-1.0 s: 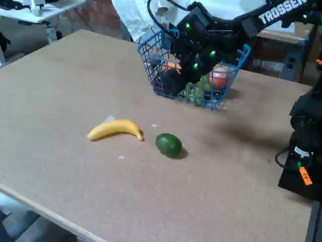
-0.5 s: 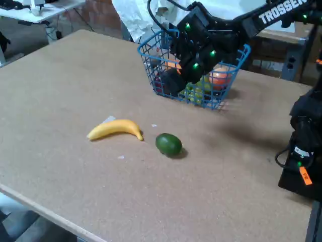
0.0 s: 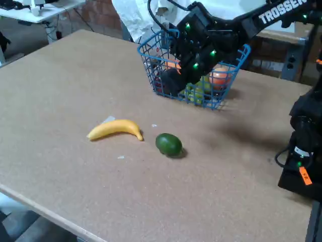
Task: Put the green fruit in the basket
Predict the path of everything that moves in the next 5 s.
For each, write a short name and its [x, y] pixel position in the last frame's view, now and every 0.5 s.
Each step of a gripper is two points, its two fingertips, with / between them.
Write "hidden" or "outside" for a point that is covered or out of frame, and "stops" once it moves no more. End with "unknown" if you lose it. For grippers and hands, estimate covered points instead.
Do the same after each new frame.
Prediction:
gripper: [166, 89]/[171, 86] [162, 95]/[166, 93] [174, 112]/[178, 111] [174, 120]/[178, 118] [175, 122]/[180, 120] [172, 124]/[185, 118] [178, 129]/[192, 119] [167, 136]/[181, 125] [159, 146]/[172, 134] [161, 152]/[173, 140] [163, 150]/[176, 137]

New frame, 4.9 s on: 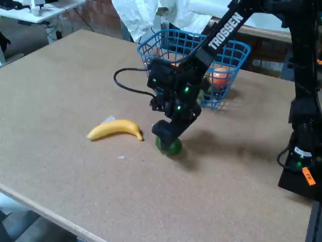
green avocado: [169, 145] [171, 143] [167, 138] [159, 76] [180, 13] [203, 17] [195, 40] [194, 44] [193, 59] [192, 80] [192, 81]
gripper: [163, 151]/[176, 137] [166, 147]/[173, 140] [161, 141]/[168, 135] [154, 79]/[162, 72] [175, 8]/[186, 4] [198, 19]/[208, 17] [189, 42]/[199, 40] [188, 46]/[198, 44] [184, 47]/[201, 44] [183, 46]/[202, 42] [185, 20]/[205, 16]

